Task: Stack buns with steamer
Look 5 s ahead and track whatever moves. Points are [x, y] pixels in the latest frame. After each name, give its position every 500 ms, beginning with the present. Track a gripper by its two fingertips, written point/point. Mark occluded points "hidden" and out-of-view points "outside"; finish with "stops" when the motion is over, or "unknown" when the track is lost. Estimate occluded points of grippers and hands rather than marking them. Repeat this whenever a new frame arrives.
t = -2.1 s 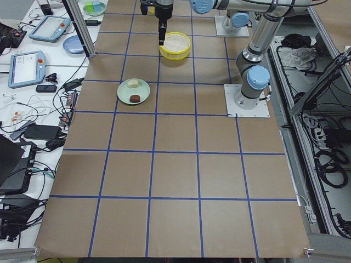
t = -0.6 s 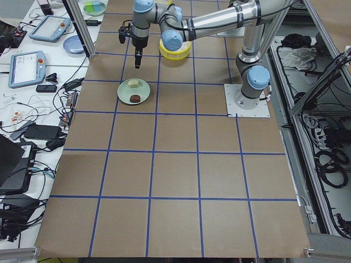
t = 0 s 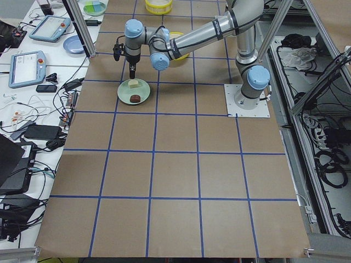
pale yellow bun: [133, 83] [133, 83] [133, 83] [132, 80] [129, 73] [146, 58] [166, 41] [170, 44] [172, 47] hidden hidden
yellow steamer tier: [159, 5] [159, 5] [159, 5] [159, 5] [160, 4] hidden hidden hidden hidden hidden [169, 14]
left gripper: [132, 79]/[133, 75] [133, 82]/[133, 78] [133, 86]/[134, 81] [133, 83]/[133, 79] [130, 75]/[131, 71] [147, 58]/[147, 55] [167, 41]/[166, 37] [171, 43]/[169, 39] [168, 49]/[167, 46] [152, 66]/[151, 62] [137, 82]/[135, 78]

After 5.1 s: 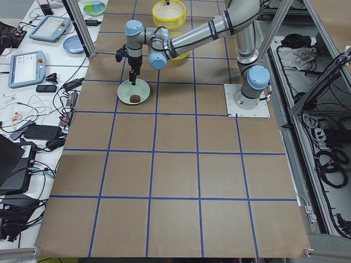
brown bun: [135, 99] [135, 99] [135, 98] [134, 97] [138, 73] [142, 50] [151, 42] [159, 33] [166, 27] [167, 29] [169, 30]
yellow steamer tier: [169, 14] [171, 25] [172, 35] stops
left gripper: [134, 85]/[132, 81] [134, 94]/[131, 89] [135, 102]/[131, 97] [133, 99]/[130, 94] [138, 76]/[135, 72] [145, 53]/[141, 48] [153, 44]/[149, 40] [161, 35]/[158, 31] [166, 29]/[163, 25] [161, 33]/[159, 29] [156, 37]/[155, 33]
right gripper: [168, 5]/[167, 2] [169, 16]/[168, 13] [170, 26]/[169, 23] [171, 27]/[170, 22] outside outside outside outside outside outside outside

